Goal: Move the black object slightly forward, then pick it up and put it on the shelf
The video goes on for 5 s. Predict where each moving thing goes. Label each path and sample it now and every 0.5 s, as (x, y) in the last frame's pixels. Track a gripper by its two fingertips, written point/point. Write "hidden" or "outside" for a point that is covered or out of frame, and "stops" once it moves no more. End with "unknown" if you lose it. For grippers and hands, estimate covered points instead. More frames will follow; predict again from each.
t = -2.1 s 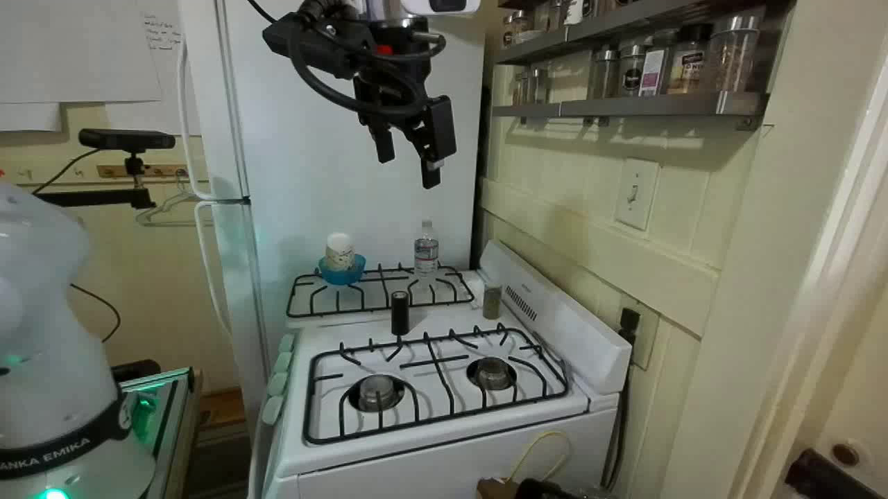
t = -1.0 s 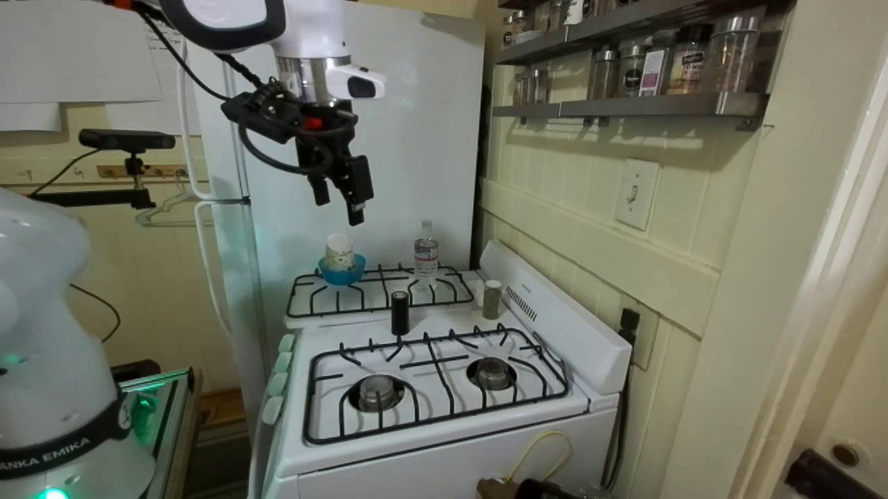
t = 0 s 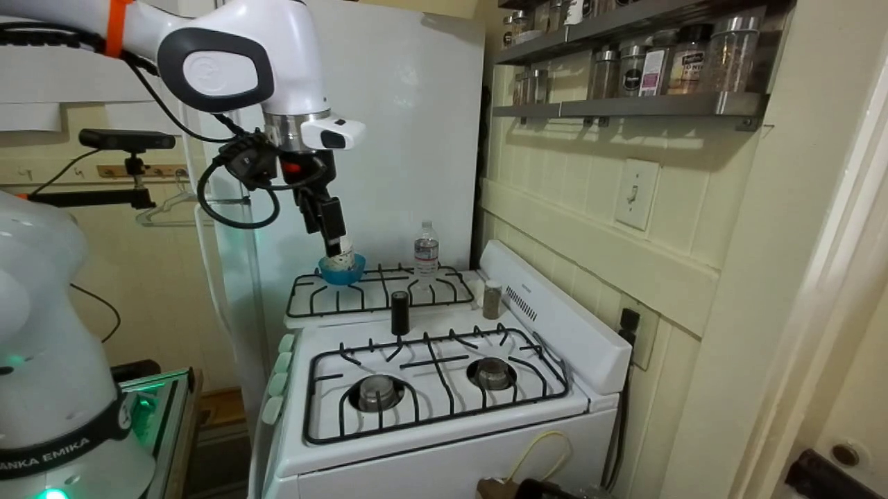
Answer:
black cylindrical shaker: (400, 313) (400, 313) (400, 313) (400, 313) (400, 313) (400, 313) (400, 313) (400, 313) (412, 308) (436, 297) (457, 299)
gripper: (335, 256)/(315, 235) (348, 258)/(337, 242) (361, 282)/(351, 266) (365, 315)/(355, 296) (367, 319)/(356, 300) (389, 302)/(378, 283) (399, 306)/(391, 287) (405, 308)/(399, 297) (412, 304)/(407, 295) (441, 290)/(436, 282) (463, 294)/(459, 285)

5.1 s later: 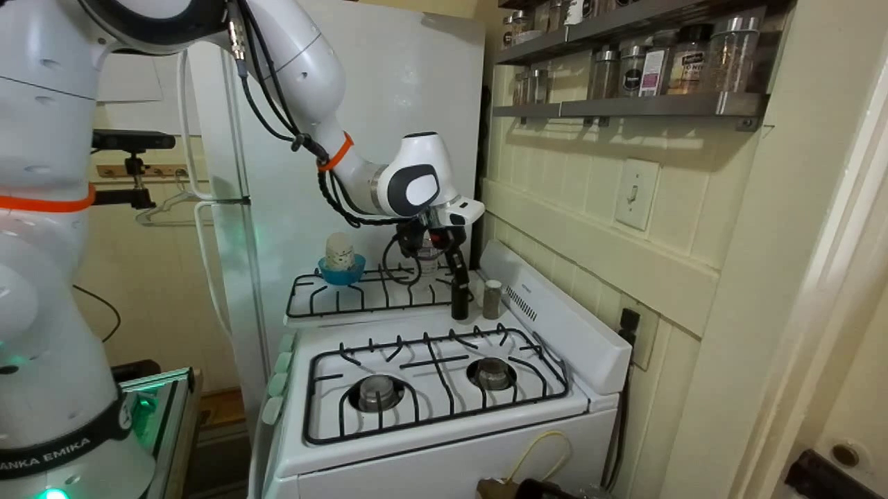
gripper: (465, 294)/(460, 286) (468, 296)/(464, 288) (471, 298)/(463, 283) (449, 299)/(442, 281) (431, 303)/(421, 284) (435, 302)/(424, 283) (451, 303)/(441, 284) (448, 313)/(439, 295) (456, 318)/(445, 303) (466, 315)/(455, 302) (468, 321)/(458, 309)

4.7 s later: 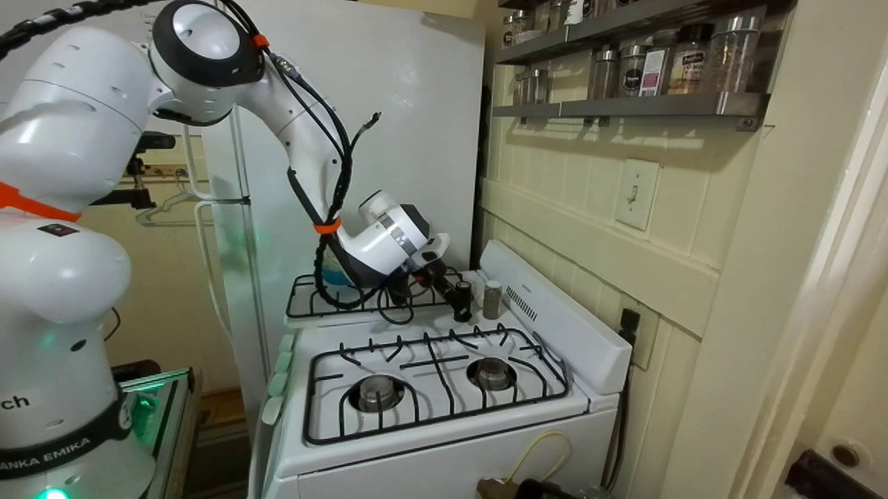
black cylindrical shaker: (462, 302) (463, 301) (466, 300) (465, 296) (462, 269) (463, 211) (473, 146) (484, 103) (498, 75) (518, 67) (533, 66)
gripper: (468, 317)/(457, 306) (472, 314)/(462, 303) (473, 311)/(467, 305) (476, 314)/(470, 307) (468, 286)/(462, 280) (476, 214)/(469, 209) (491, 145)/(483, 143) (498, 130)/(490, 126) (517, 85)/(509, 83) (538, 75)/(529, 73) (553, 71)/(544, 71)

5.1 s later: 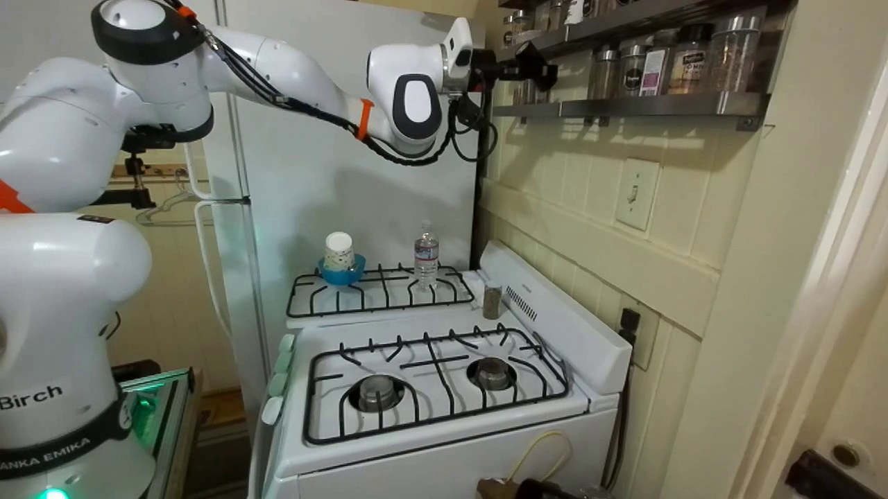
black cylindrical shaker: (536, 67) (541, 79) (545, 83) (549, 75) (549, 75) (547, 77) (547, 79) (552, 78) (558, 80) (562, 83) (561, 87)
gripper: (556, 73)/(547, 74) (561, 86)/(552, 87) (563, 93)/(555, 93) (568, 83)/(560, 83) (567, 82)/(558, 85) (563, 88)/(553, 90) (563, 90)/(553, 92) (569, 91)/(559, 91) (571, 94)/(562, 93) (574, 97)/(565, 96) (581, 87)/(564, 85)

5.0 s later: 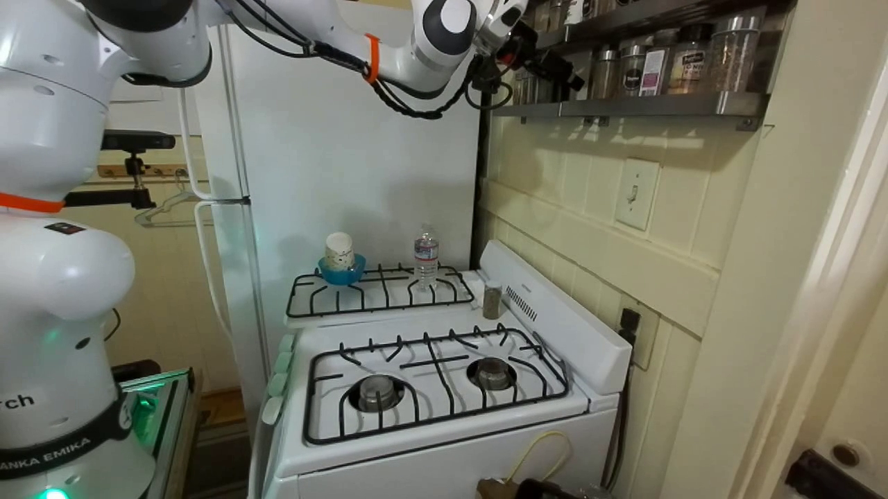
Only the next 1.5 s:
gripper: (581, 87)/(564, 85) (577, 75)/(558, 77) (568, 72)/(548, 80) (546, 92)/(522, 96)

